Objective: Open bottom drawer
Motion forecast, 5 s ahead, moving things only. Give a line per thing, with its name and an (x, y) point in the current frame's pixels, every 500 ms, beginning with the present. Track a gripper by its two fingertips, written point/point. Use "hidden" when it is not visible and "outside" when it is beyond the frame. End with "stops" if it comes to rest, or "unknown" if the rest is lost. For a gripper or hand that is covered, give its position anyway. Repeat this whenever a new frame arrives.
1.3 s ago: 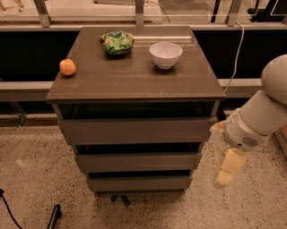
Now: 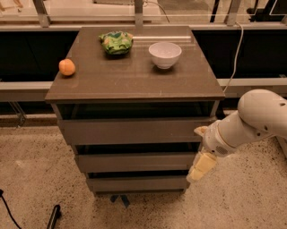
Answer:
robot gripper: (195, 131)/(190, 180) (191, 138)/(185, 188) (178, 160)/(169, 210) (174, 168)/(163, 216) (171, 166)/(159, 213) (169, 165)/(156, 209) (169, 165)/(153, 210) (167, 169)/(155, 215) (163, 169)/(156, 215) (160, 166)/(158, 211) (161, 166)/(161, 209)

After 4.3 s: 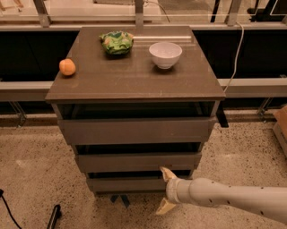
robot gripper: (161, 168)/(157, 213) (160, 165)/(160, 209) (162, 168)/(162, 210) (164, 170)/(164, 211) (165, 170)/(167, 210) (163, 174)/(167, 213) (162, 177)/(167, 217) (160, 176)/(167, 215) (160, 174)/(169, 212) (162, 173)/(170, 211) (163, 172)/(171, 209)

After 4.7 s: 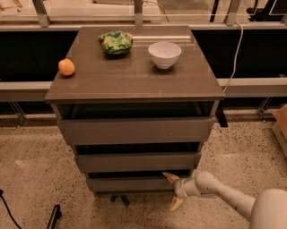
robot gripper: (163, 173)/(171, 210) (162, 172)/(171, 208) (163, 172)/(170, 205) (165, 174)/(170, 202) (166, 176)/(169, 200) (166, 178)/(169, 199) (166, 179)/(169, 198) (166, 179)/(171, 204) (167, 176)/(174, 208) (166, 175)/(174, 208) (165, 177)/(170, 203)

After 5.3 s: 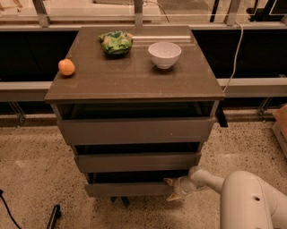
grey drawer: (139, 185) (139, 188) (139, 190) (139, 190) (139, 190) (139, 190) (139, 190) (139, 190) (139, 191) (139, 197) (139, 201)
robot gripper: (164, 179)/(167, 200) (163, 184)/(167, 203) (163, 190)/(167, 205) (162, 185)/(173, 212) (163, 179)/(176, 214) (164, 178)/(176, 215) (164, 182)/(177, 219) (164, 188)/(171, 213) (165, 193)/(170, 213) (164, 204)/(170, 223) (161, 215)/(170, 227)

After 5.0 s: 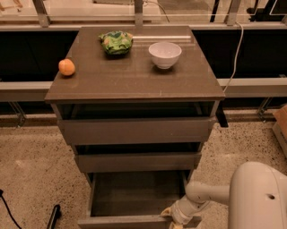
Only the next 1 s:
robot gripper: (161, 215)/(170, 227) (164, 209)/(175, 227) (169, 193)/(182, 227)

